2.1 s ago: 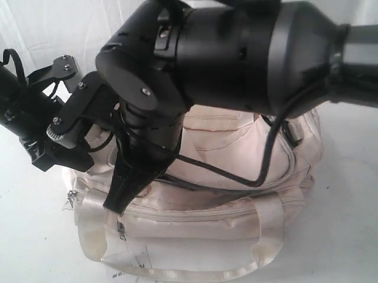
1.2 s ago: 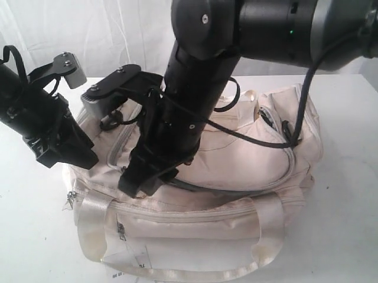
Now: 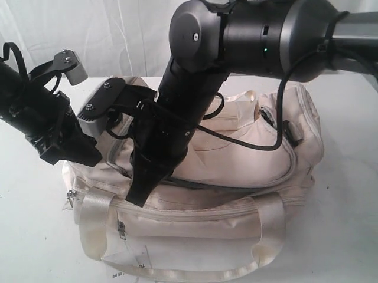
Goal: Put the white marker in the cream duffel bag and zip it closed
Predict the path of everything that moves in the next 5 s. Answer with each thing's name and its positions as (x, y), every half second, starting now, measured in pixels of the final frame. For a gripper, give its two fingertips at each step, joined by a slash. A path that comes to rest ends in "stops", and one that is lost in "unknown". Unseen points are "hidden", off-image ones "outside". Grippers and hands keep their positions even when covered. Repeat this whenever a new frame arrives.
robot's left gripper: (63, 109)/(77, 123) (64, 109)/(77, 123) (63, 108)/(77, 123) (95, 93)/(97, 118) (93, 109)/(90, 142) (103, 110)/(100, 152) (105, 116)/(107, 145) (105, 123)/(105, 127) (103, 119)/(104, 123) (102, 74)/(107, 98) (173, 92)/(176, 131)
robot's right gripper: (138, 187)/(139, 186) (159, 180)/(159, 179) (158, 176)/(158, 175) (160, 164)/(161, 163) (165, 162)/(165, 161) (161, 158)/(162, 157) (154, 162)/(154, 161) (173, 170)/(174, 170) (268, 164)/(268, 163) (308, 173)/(308, 173) (296, 166)/(296, 166)

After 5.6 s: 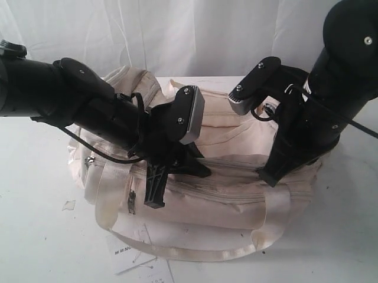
cream duffel bag: (193, 157) (192, 151) (194, 151) (196, 150) (196, 150) (196, 149) (197, 147) (197, 148) (197, 148) (198, 148) (196, 145)
robot's left gripper: (181, 121)/(182, 127) (173, 100)/(175, 105) (172, 97)/(174, 102) (169, 78)/(179, 103) (213, 86)/(223, 123) (242, 63)/(256, 85) (259, 71)/(269, 87) (229, 114)/(239, 152) (213, 86)/(230, 122) (232, 64)/(252, 98) (236, 85)/(241, 92)
robot's right gripper: (284, 163)/(285, 162) (307, 164)/(308, 164) (347, 159)/(347, 158) (337, 140)/(338, 139) (324, 134)/(325, 134) (318, 135)/(319, 134) (318, 136)/(318, 135) (317, 133)/(317, 133) (316, 132)/(317, 131) (312, 127)/(313, 127) (301, 123)/(302, 123)

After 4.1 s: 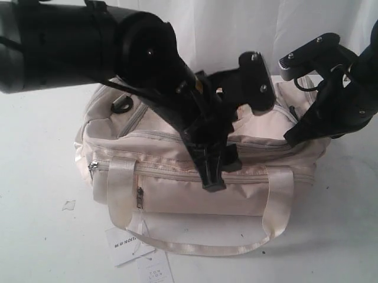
cream duffel bag: (197, 148) (198, 147) (196, 144) (193, 141) (191, 140) (191, 139) (192, 139) (192, 142) (193, 144) (194, 145) (195, 146)
robot's left gripper: (215, 65)/(234, 102) (231, 71)/(250, 104) (231, 85)/(234, 88) (216, 70)/(221, 71) (225, 78)/(229, 78) (214, 78)/(218, 79) (230, 65)/(235, 65) (228, 77)/(233, 77) (233, 83)/(237, 83) (237, 89)/(242, 90) (241, 100)/(246, 102)
robot's right gripper: (316, 132)/(316, 131) (312, 126)/(312, 126) (298, 118)/(298, 118) (292, 76)/(292, 76) (298, 73)/(298, 73) (291, 72)/(291, 72) (286, 55)/(286, 55) (282, 65)/(282, 64) (271, 63)/(272, 63) (268, 58)/(268, 58) (277, 65)/(277, 65)

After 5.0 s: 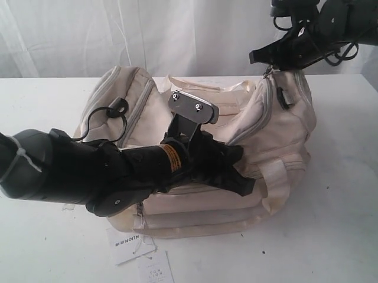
robot's left gripper: (241, 100)/(246, 102) (233, 124)/(247, 129) (226, 91)/(256, 107) (224, 60)/(236, 69) (193, 54)/(195, 56) (61, 3)/(64, 4) (17, 30)/(20, 31) (19, 84)/(21, 85) outside outside outside
robot's right gripper: (277, 65)/(277, 65) (280, 89)/(297, 88) (280, 79)/(305, 76) (292, 78)/(313, 76) (307, 93)/(326, 91) (333, 85)/(334, 85) (330, 94)/(330, 94) (331, 86)/(331, 86) outside outside outside

